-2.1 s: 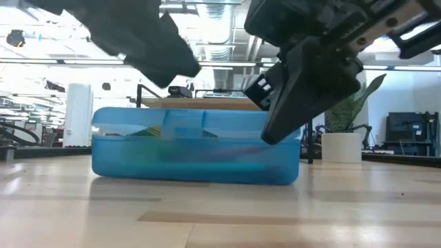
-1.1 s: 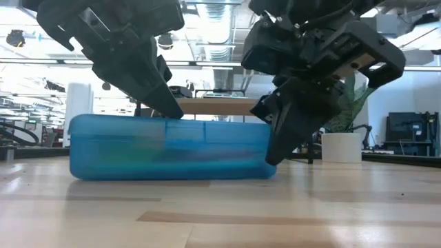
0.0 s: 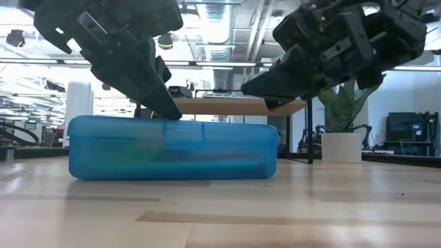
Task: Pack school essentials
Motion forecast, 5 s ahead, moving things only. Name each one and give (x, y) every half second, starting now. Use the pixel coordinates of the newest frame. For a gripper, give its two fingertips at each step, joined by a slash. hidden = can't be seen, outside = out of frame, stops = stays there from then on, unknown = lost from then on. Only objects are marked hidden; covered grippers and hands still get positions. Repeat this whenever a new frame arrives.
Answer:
robot's left gripper: (179, 120)/(179, 120) (180, 120)/(180, 120) (176, 58)/(176, 58) (124, 69)/(124, 69) (117, 121)/(117, 121) (121, 128)/(121, 128) (128, 136)/(128, 136) (126, 140)/(126, 140) (126, 139)/(126, 139) (126, 102)/(126, 102) (124, 13)/(124, 13)
robot's right gripper: (245, 88)/(245, 88) (236, 113)/(235, 114) (235, 123)/(235, 123) (235, 123)/(235, 124) (235, 124)/(234, 125) (235, 125)/(235, 126) (239, 127)/(239, 128) (242, 138)/(242, 138) (237, 131)/(237, 132) (235, 92)/(235, 92) (263, 55)/(262, 55)

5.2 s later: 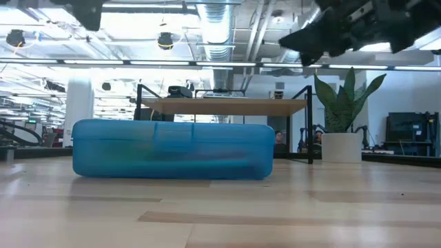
robot's left gripper: outside outside outside (115, 19)/(115, 19) (114, 45)/(114, 45) (108, 62)/(108, 62) (107, 60)/(107, 60) (110, 62)/(110, 62) stops
robot's right gripper: (280, 42)/(280, 43) (312, 28)/(311, 28) (341, 15)/(341, 16) (341, 37)/(341, 38) (333, 77)/(333, 77) (334, 85)/(334, 85) stops

